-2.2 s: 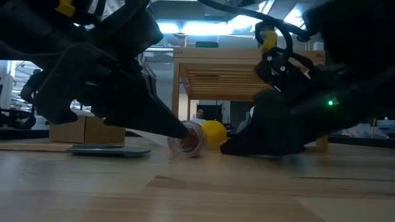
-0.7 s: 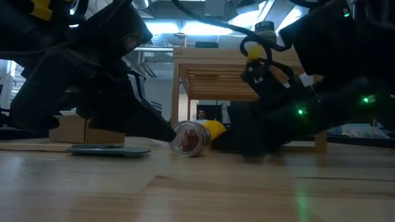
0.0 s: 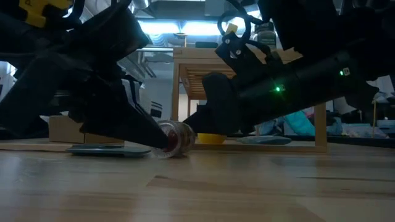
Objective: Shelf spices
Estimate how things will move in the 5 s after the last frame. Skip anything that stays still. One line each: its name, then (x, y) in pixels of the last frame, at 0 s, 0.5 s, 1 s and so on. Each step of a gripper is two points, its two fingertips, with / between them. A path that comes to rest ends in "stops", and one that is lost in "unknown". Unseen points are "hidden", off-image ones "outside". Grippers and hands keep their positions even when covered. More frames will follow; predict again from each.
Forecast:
glass spice jar with yellow label: (173, 139) (182, 138) (234, 139) (238, 139) (232, 139) (234, 139) (237, 139) (227, 139) (218, 139) (213, 139) (211, 139)
robot's left gripper: (171, 144)/(171, 144) (168, 147)/(168, 147) (173, 144)/(173, 144) (168, 148)/(168, 148) (176, 143)/(176, 143) (178, 143)/(178, 143) (182, 138)/(182, 138) (182, 139)/(182, 139) (180, 136)/(180, 136) (187, 134)/(187, 134) (195, 129)/(195, 129)
robot's right gripper: (179, 126)/(179, 126) (168, 111)/(169, 111) (152, 92)/(152, 92) (207, 69)/(208, 69) (256, 96)/(256, 96) (254, 119)/(254, 119) (243, 120)/(243, 120) (231, 142)/(232, 142) (223, 135)/(224, 135) (233, 133)/(233, 133) (230, 132)/(230, 132)

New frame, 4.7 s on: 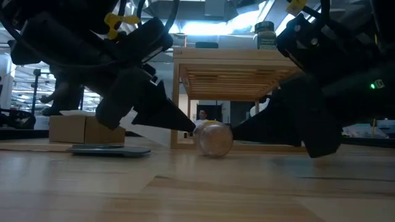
glass spice jar with yellow label: (213, 139) (210, 139) (228, 141) (219, 141) (212, 140) (210, 139) (214, 132) (214, 131) (211, 133) (206, 133) (205, 133)
robot's left gripper: (194, 128)/(194, 128) (195, 129)/(195, 129) (183, 132)/(183, 132) (184, 128)/(184, 128) (196, 151)/(196, 151) (206, 152)/(206, 152) (220, 131)/(220, 131) (219, 124)/(219, 124) (220, 110)/(220, 110) (209, 75)/(209, 75) (188, 28)/(188, 28)
robot's right gripper: (231, 133)/(231, 133) (227, 128)/(227, 128) (228, 131)/(228, 131) (224, 139)/(224, 139) (221, 137)/(221, 137) (219, 141)/(219, 141) (217, 145)/(217, 145) (219, 149)/(219, 149) (218, 151)/(218, 151) (220, 142)/(220, 142) (230, 95)/(230, 95)

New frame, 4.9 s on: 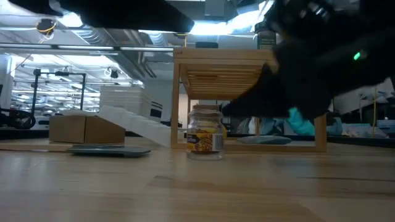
glass spice jar with yellow label: (205, 133) (204, 133) (204, 133) (204, 133) (204, 133) (204, 133) (204, 133) (205, 133) (210, 133) (214, 133) (218, 133)
robot's left gripper: (193, 29)/(193, 29) (181, 13)/(181, 13) (176, 72)/(172, 72) (165, 126)/(157, 131) (176, 138)/(173, 144) (175, 139)/(174, 144) (170, 146)/(168, 148) (192, 129)/(192, 127) (202, 121)/(204, 116) (213, 123)/(215, 116) (223, 122)/(226, 116)
robot's right gripper: (223, 111)/(223, 111) (271, 35)/(272, 35) outside outside stops

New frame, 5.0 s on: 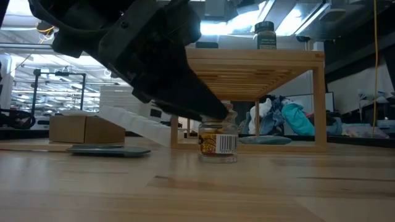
glass spice jar with yellow label: (218, 133) (219, 132) (220, 131) (275, 60) hidden (224, 25) (214, 45) stops
robot's left gripper: (223, 122)/(226, 116) (223, 123)/(225, 118) (225, 119)/(227, 114) (270, 50)/(279, 35) outside (220, 25)/(228, 18) (212, 40)/(221, 34) (212, 39)/(223, 32) (209, 4)/outside outside (114, 9)/outside

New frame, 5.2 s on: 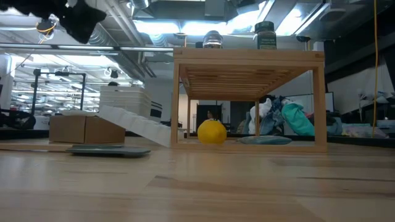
robot's left gripper: (105, 14)/outside (78, 3)/outside outside (43, 24)/outside (53, 40)/outside (53, 32)/outside (53, 32)/outside (53, 29)/outside (54, 24)/outside (57, 24)/outside (57, 26)/outside

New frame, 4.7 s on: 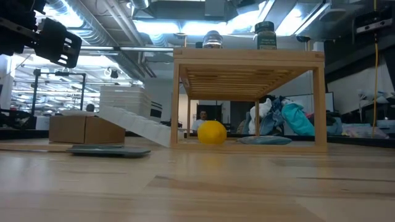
robot's left gripper: (57, 26)/outside (57, 27)/outside (89, 47)/(54, 32) (124, 50)/(108, 40) (103, 11)/outside outside outside outside outside outside (90, 21)/(58, 1)
robot's right gripper: outside outside (388, 17)/(386, 18) (388, 18)/(386, 18) outside outside stops

